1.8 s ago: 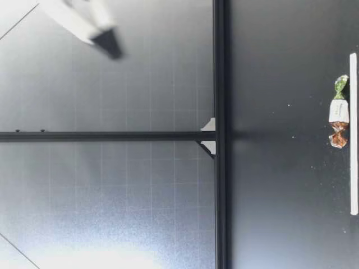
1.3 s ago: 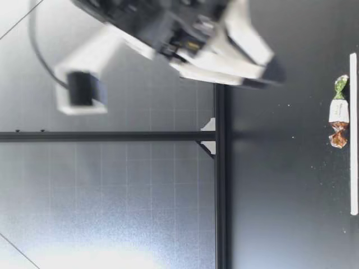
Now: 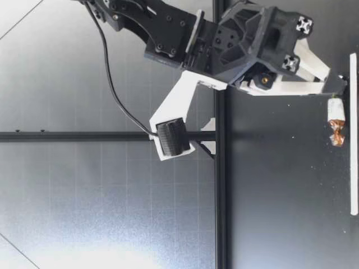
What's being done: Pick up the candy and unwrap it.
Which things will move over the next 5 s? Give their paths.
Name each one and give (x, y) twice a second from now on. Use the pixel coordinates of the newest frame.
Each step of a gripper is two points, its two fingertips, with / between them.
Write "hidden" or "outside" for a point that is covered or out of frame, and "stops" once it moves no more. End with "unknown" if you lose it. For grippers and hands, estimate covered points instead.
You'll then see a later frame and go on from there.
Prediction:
foil-wrapped candy: (337, 112) (305, 103) (182, 96) (138, 113) (128, 128) (130, 136) (133, 135) (143, 127) (141, 129) (133, 139) (134, 141)
robot's left gripper: outside outside (100, 266)/outside (125, 185)/(134, 195) (119, 172)/(131, 180) (130, 170)/(133, 171) (131, 190)/(131, 190) (120, 196)/(120, 196) (126, 191)/(130, 195) (119, 178)/(125, 183) (127, 176)/(128, 176)
robot's right gripper: (331, 77)/(319, 79) (289, 79)/(288, 79) (176, 70)/(176, 70) (119, 85)/(119, 85) (125, 104)/(125, 104) (125, 108)/(125, 108) (134, 101)/(134, 101) (137, 93)/(137, 93) (135, 96)/(135, 96) (127, 105)/(128, 105) (128, 107)/(128, 107)

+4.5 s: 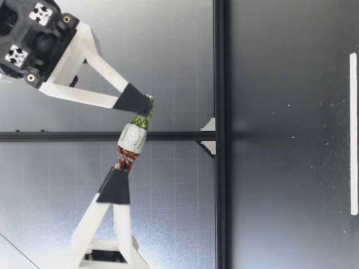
foil-wrapped candy: (133, 139) (134, 141) (134, 145) (134, 146) (136, 148) (142, 152) (78, 152) (57, 154) (57, 157) (66, 161) (83, 162)
robot's left gripper: (119, 178)/(125, 183) (127, 176)/(128, 176) (120, 184)/(120, 184) (119, 184)/(120, 184) (113, 185)/(113, 185) (119, 189)/(121, 190) (52, 200)/(54, 201) (48, 204)/(51, 204) (45, 210)/(48, 210) (48, 210)/(51, 210) (69, 221)/(71, 221)
robot's right gripper: (127, 105)/(128, 105) (128, 107)/(128, 107) (133, 106)/(133, 106) (129, 114)/(129, 114) (135, 111)/(136, 110) (44, 110)/(62, 109) outside/(25, 107) outside/(17, 139) outside/(55, 159) (6, 154)/(61, 166) (53, 160)/(54, 160)

